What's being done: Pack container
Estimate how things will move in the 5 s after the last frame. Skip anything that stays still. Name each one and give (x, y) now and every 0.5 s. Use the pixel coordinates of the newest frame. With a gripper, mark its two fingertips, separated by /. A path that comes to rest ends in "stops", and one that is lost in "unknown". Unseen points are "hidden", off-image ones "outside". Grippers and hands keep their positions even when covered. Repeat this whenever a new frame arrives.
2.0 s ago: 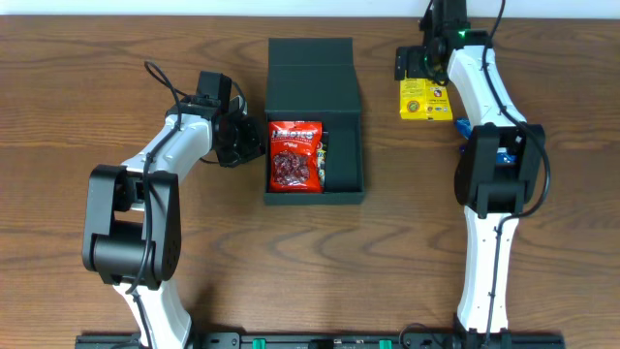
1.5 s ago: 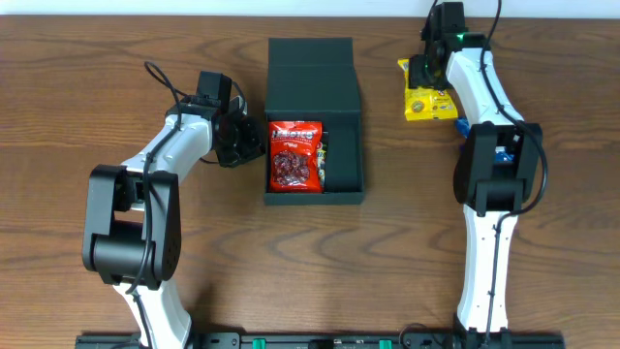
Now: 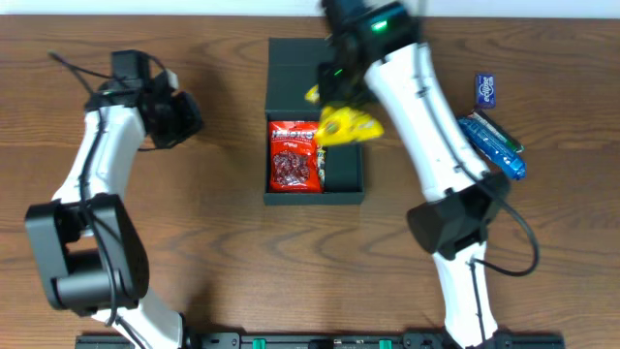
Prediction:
yellow snack bag: (342, 117) (299, 152) (293, 154) stops
long blue cookie packet: (490, 146) (490, 146) (490, 146) (490, 146) (490, 146) (490, 146) (490, 146) (490, 145) (494, 145) (486, 135) (475, 122)
robot's left gripper: (204, 123)/(204, 123) (188, 121)/(188, 121) (188, 123)/(189, 122) (188, 123)/(189, 122) (188, 122)/(188, 121) (194, 122)/(195, 121) (194, 122)/(196, 121) (188, 125)/(202, 117) (183, 128)/(207, 115) stops
robot's right gripper: (335, 103)/(337, 103) (290, 142)/(292, 142) (281, 145)/(284, 145) (267, 144)/(302, 144) (262, 132)/(307, 128) (452, 85)/(500, 82) (497, 121)/(538, 116) (478, 127)/(512, 118) (473, 135)/(501, 127) (480, 133)/(496, 129) (481, 126)/(498, 124)

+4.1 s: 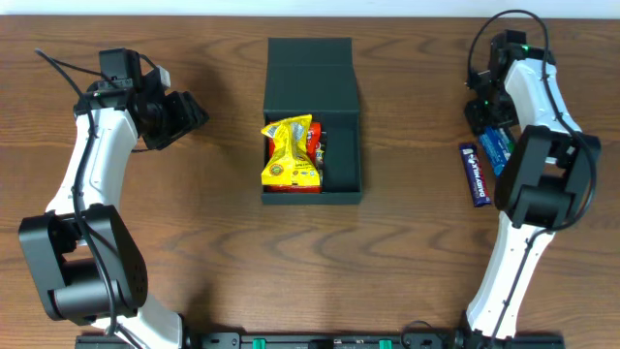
long blue cookie packet: (495, 145) (484, 132) (473, 119) (440, 114) (342, 138) (328, 154) (329, 156) (330, 157) stops
robot's right gripper: (476, 134)/(500, 127) (480, 134)/(496, 131) (486, 114)/(504, 112) (424, 88)/(442, 90) (324, 116)/(342, 118) (320, 129)/(337, 130) (322, 134)/(339, 135) (308, 141)/(345, 140) (318, 118)/(337, 118) (329, 114)/(329, 114) (331, 123)/(331, 123)

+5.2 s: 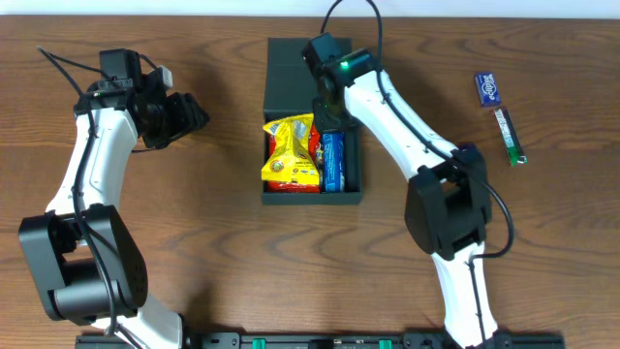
robot's left gripper: (183, 127)/(207, 116) (215, 127)/(215, 127) (251, 145)/(252, 144) (265, 149)/(266, 149) (265, 149)/(266, 149) (247, 144)/(247, 143) (237, 142)/(238, 141) stops
robot's right gripper: (339, 127)/(339, 127) (349, 136)/(349, 136) (348, 150)/(348, 150) (338, 147)/(338, 147) (341, 149)/(341, 149) (320, 101)/(320, 101) (293, 142)/(293, 142) (297, 155)/(297, 155) (294, 132)/(294, 132) (282, 148)/(282, 148) (287, 157)/(287, 157)

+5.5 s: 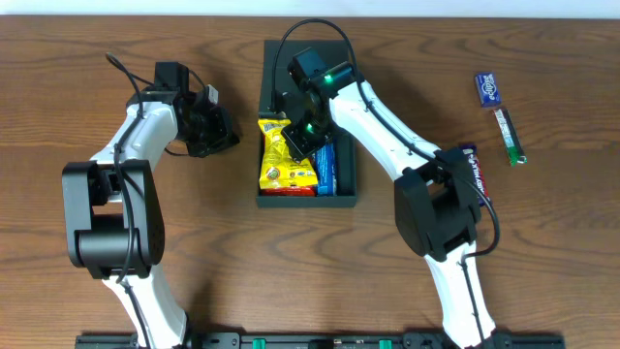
robot's right gripper: (291, 157)/(291, 157) (284, 137)/(284, 137) (282, 139)/(282, 139) (280, 127)/(280, 127) (430, 68)/(430, 68) (533, 85)/(533, 85) (536, 121)/(547, 122) (511, 137)/(540, 136) (505, 134)/(533, 134) (494, 129)/(524, 131) (494, 127)/(520, 129)

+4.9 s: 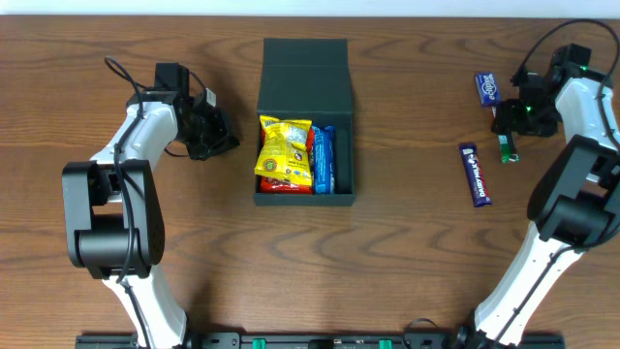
thin green snack bar: (505, 135) (505, 135) (505, 135) (505, 135) (508, 133) (433, 100) (351, 126) (346, 145) (343, 160) stops
robot's right gripper: (494, 128)/(520, 129) (488, 126)/(511, 127) (490, 130)/(511, 130) (495, 131)/(507, 131) (500, 130)/(510, 131) (411, 99)/(421, 99) (344, 127)/(354, 127) (333, 139)/(344, 139) (337, 149)/(348, 149) (332, 146)/(358, 145) (407, 94)/(441, 93)

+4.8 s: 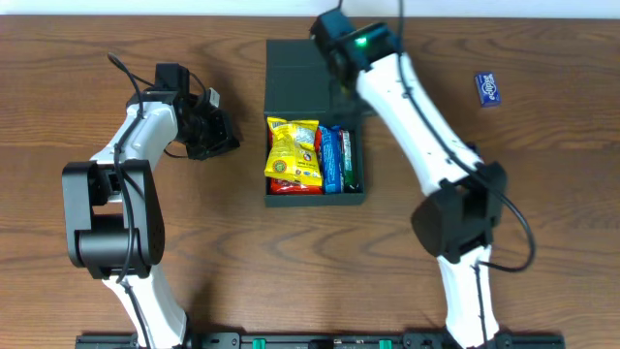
purple Dairy Milk bar: (475, 174) (475, 174) (475, 174) (475, 174) (477, 176) (473, 166) (473, 166) (472, 165) (469, 162) (462, 140) (431, 101)
robot's right gripper: (350, 109)/(384, 106) (497, 106)/(531, 110) (463, 151)/(492, 153) (464, 165)/(487, 167) (469, 170)/(481, 171) (464, 133)/(475, 135) (458, 129)/(484, 131) (457, 174)/(484, 177) (463, 171)/(474, 172) (466, 148)/(476, 149) (406, 114)/(416, 113)

